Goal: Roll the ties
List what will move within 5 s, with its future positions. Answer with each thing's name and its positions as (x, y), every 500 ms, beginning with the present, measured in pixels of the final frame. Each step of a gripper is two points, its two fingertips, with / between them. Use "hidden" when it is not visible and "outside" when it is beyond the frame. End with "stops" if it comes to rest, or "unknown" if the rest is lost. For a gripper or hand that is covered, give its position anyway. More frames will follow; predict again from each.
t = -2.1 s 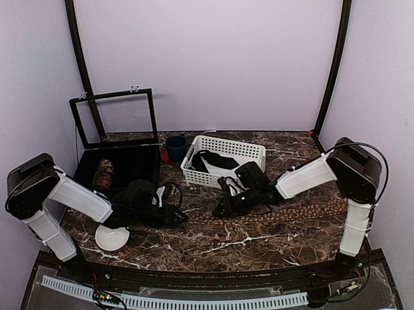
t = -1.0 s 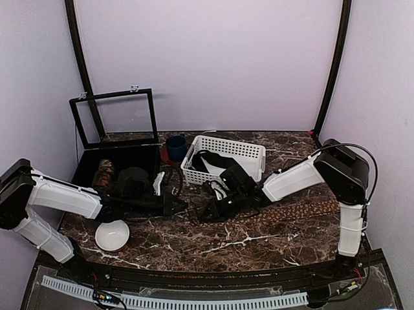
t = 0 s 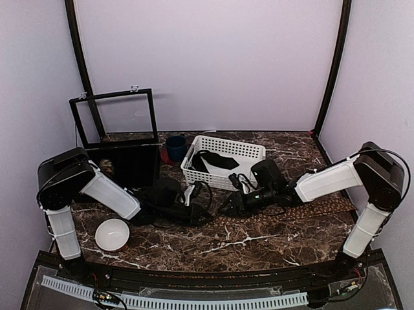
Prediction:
robot's left gripper: (210, 218)/(213, 218) (211, 217)/(214, 216) (212, 217)/(213, 217) (202, 204)/(213, 208) (194, 202)/(201, 225) (206, 208)/(208, 231) (210, 218)/(210, 224) (191, 219)/(193, 234) (191, 216)/(194, 231) (196, 218)/(197, 226) (214, 210)/(215, 218)
robot's right gripper: (218, 211)/(225, 213) (219, 215)/(225, 217) (215, 216)/(219, 216) (218, 217)/(218, 217) (218, 217)/(218, 217) (218, 216)/(218, 216) (217, 215)/(217, 215) (218, 219)/(218, 219) stops

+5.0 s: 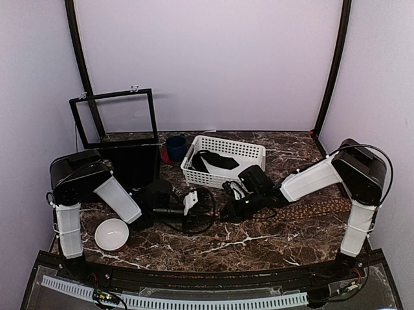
robot's left gripper: (214, 210)/(215, 218) (216, 216)/(217, 223) (217, 217)/(217, 223) (216, 216)/(217, 225) (213, 211)/(214, 228) (223, 218)/(223, 227) (215, 220)/(216, 232) (212, 218)/(213, 231) (215, 230)/(214, 238) (208, 225)/(208, 242) (209, 223)/(208, 247)
robot's right gripper: (218, 219)/(218, 219) (219, 219)/(220, 220) (217, 211)/(224, 213) (219, 215)/(219, 215) (225, 221)/(225, 221) (225, 221)/(225, 221) (224, 218)/(224, 218) (223, 220)/(223, 220) (223, 221)/(223, 221) (221, 223)/(221, 223) (218, 224)/(218, 224)

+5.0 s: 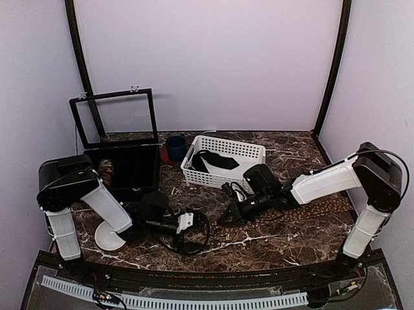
robot's left gripper: (209, 223)/(208, 247) (207, 226)/(206, 248) (203, 219)/(213, 243) (209, 227)/(216, 240) (204, 231)/(205, 236) (202, 224)/(203, 246) (212, 225)/(215, 244) (204, 228)/(206, 238) (197, 226)/(200, 241) (213, 222)/(215, 230) (216, 226)/(217, 234)

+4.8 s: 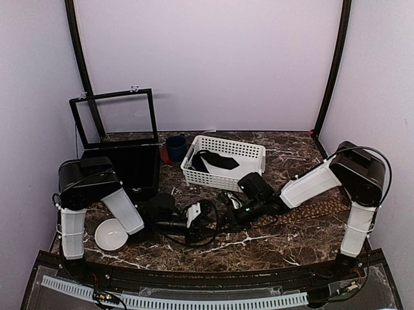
robot's left gripper: (218, 224)/(219, 232) (215, 226)/(216, 234) (216, 226)/(217, 234) (210, 223)/(213, 239) (218, 221)/(220, 236) (213, 226)/(214, 237) (207, 225)/(209, 240) (216, 226)/(218, 235) stops
robot's right gripper: (216, 231)/(216, 231) (219, 224)/(223, 225) (215, 228)/(219, 229) (217, 228)/(217, 228) (217, 228)/(217, 228) (219, 229)/(219, 229) (220, 230)/(220, 230) (219, 230)/(219, 230) (219, 229)/(219, 229) (219, 222)/(225, 223) (219, 226)/(219, 226)

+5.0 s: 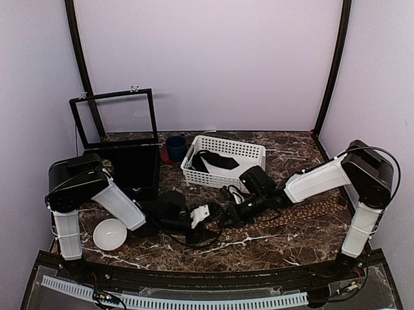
robot's left gripper: (215, 224)/(218, 234) (209, 219)/(214, 240) (222, 223)/(224, 233) (220, 226)/(221, 233) (219, 226)/(221, 234) (202, 211)/(211, 235) (214, 223)/(220, 245) (222, 225)/(225, 233) (219, 226)/(221, 235) (218, 223)/(222, 240) (221, 227)/(222, 233)
robot's right gripper: (219, 226)/(219, 226) (224, 229)/(224, 229) (223, 229)/(223, 229) (217, 222)/(224, 224) (217, 227)/(217, 227) (220, 227)/(220, 227) (220, 227)/(220, 227) (219, 226)/(219, 226) (227, 228)/(227, 228) (230, 230)/(230, 230) (228, 226)/(232, 227)

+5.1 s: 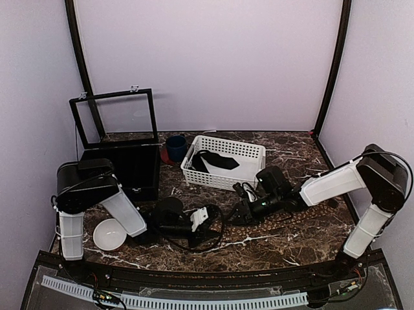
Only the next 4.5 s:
robot's left gripper: (218, 227)/(220, 233) (217, 227)/(219, 234) (211, 222)/(216, 241) (223, 221)/(228, 238) (220, 229)/(221, 235) (217, 229)/(218, 235) (217, 229)/(218, 235) (209, 225)/(214, 241) (222, 222)/(225, 232) (219, 226)/(221, 232)
robot's right gripper: (225, 222)/(231, 223) (218, 228)/(220, 228) (226, 228)/(226, 228) (232, 229)/(232, 229) (224, 216)/(230, 218) (220, 228)/(228, 228) (223, 229)/(226, 229) (223, 230)/(223, 230) (223, 229)/(223, 229) (222, 221)/(229, 222)

